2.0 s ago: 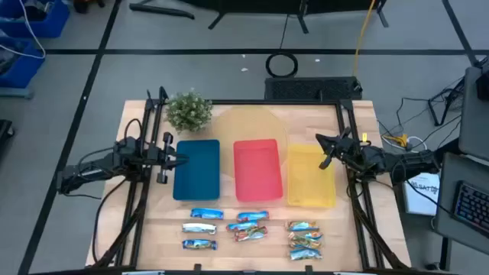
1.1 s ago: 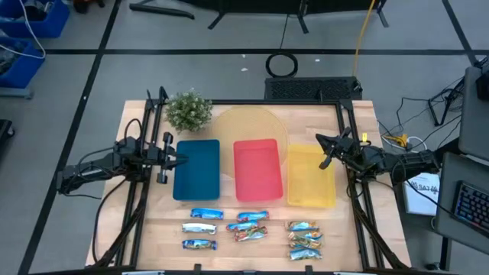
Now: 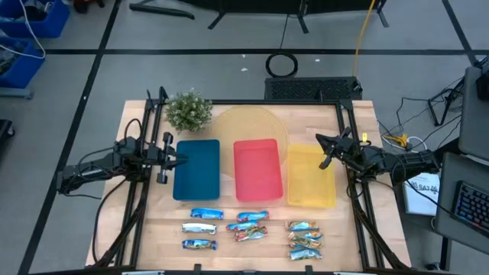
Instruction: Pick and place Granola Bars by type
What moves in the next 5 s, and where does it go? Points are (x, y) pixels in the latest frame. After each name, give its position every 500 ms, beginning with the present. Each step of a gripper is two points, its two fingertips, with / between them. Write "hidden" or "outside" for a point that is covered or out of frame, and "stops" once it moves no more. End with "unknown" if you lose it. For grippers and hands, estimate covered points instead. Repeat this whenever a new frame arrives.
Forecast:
robot's left gripper: (189, 158)/(189, 162) (189, 158)/(189, 162) (189, 158)/(189, 162) (188, 157)/(187, 160) (184, 155)/(184, 159) (204, 169)/(204, 172) (204, 205)/(204, 209) (197, 224)/(197, 238) (193, 220)/(192, 236) (194, 221)/(193, 232) (190, 229)/(189, 231)

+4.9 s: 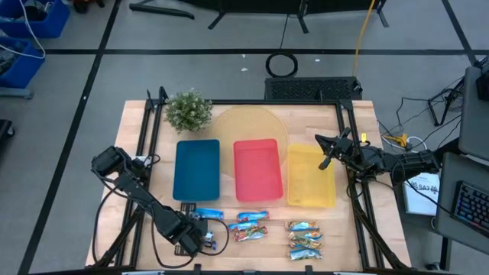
white and light blue granola bar: (199, 231) (199, 218) (194, 181) (197, 183) (196, 192) stops
robot's left gripper: (190, 229)/(190, 231) (194, 211)/(194, 212) (189, 181)/(189, 182) (192, 184)/(193, 187) (200, 181)/(200, 190) (198, 174)/(198, 174) (200, 165)/(200, 166) stops
robot's right gripper: (314, 137)/(314, 137) (314, 137)/(314, 137) (314, 137)/(314, 137) (314, 137)/(314, 137) (314, 137)/(314, 137) (314, 137)/(314, 137) (314, 137)/(314, 137) (309, 140)/(310, 138) (280, 203)/(281, 195) (302, 237)/(302, 230) (301, 244)/(301, 237)

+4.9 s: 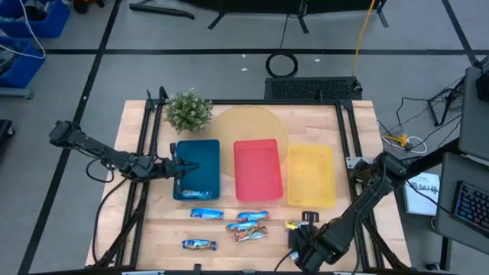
robot's right gripper: (302, 244)/(302, 237) (299, 246)/(299, 239) (299, 245)/(298, 241) (291, 242)/(291, 241) (261, 189)/(261, 189) (258, 176)/(257, 175) (256, 175)/(254, 170) (261, 177)/(260, 170) (288, 172)/(288, 172) (288, 171)/(288, 171) (267, 208)/(267, 208)

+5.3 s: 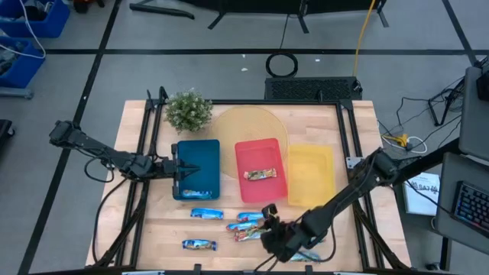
green and brown granola bar: (251, 234) (251, 234) (250, 233) (249, 233) (266, 218) (287, 200) (308, 182) (312, 179) stops
robot's left gripper: (200, 168)/(200, 170) (200, 169)/(200, 171) (200, 169)/(200, 171) (200, 169)/(200, 171) (200, 169)/(200, 171) (200, 169)/(200, 171) (200, 169)/(200, 171) (200, 169)/(200, 172) (200, 169)/(200, 171) (198, 155)/(199, 157) (212, 161)/(213, 164)
robot's right gripper: (261, 234)/(259, 228) (262, 245)/(259, 232) (261, 236)/(258, 228) (259, 233)/(259, 232) (303, 188)/(303, 187) (318, 181)/(318, 180) (320, 183)/(321, 178) (307, 180)/(307, 173) (298, 170)/(298, 170) (301, 165)/(301, 165) (303, 160)/(303, 160)

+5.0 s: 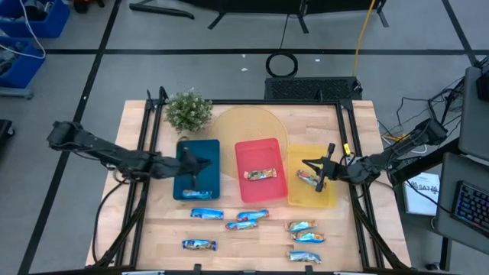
robot's left gripper: (212, 161)/(213, 164) (261, 205)/(261, 208) (290, 234)/(288, 241) (291, 222)/(288, 235) (290, 222)/(287, 234) (291, 223)/(287, 234) (289, 228)/(289, 229) (285, 226)/(284, 229) (288, 225)/(285, 238) (289, 222)/(287, 236) (291, 223)/(289, 237)

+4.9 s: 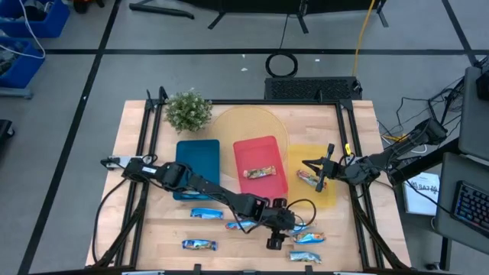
blue and brown granola bar: (300, 227) (301, 228) (302, 231) (287, 214) (268, 187) (263, 181) stops
robot's left gripper: (291, 223)/(289, 237) (292, 227)/(290, 237) (292, 230)/(291, 231) (288, 214)/(288, 215) (259, 173)/(259, 173) (253, 180)/(253, 181) (247, 165)/(248, 175) (215, 170)/(215, 171) (208, 169)/(208, 170) stops
robot's right gripper: (303, 161)/(303, 161) (303, 161)/(303, 161) (303, 161)/(303, 161) (303, 161)/(303, 161) (303, 161)/(303, 161) (303, 161)/(303, 161) (303, 161)/(303, 161) (301, 166)/(301, 166) (302, 163)/(302, 163) (302, 157)/(302, 157) (290, 163)/(290, 163)

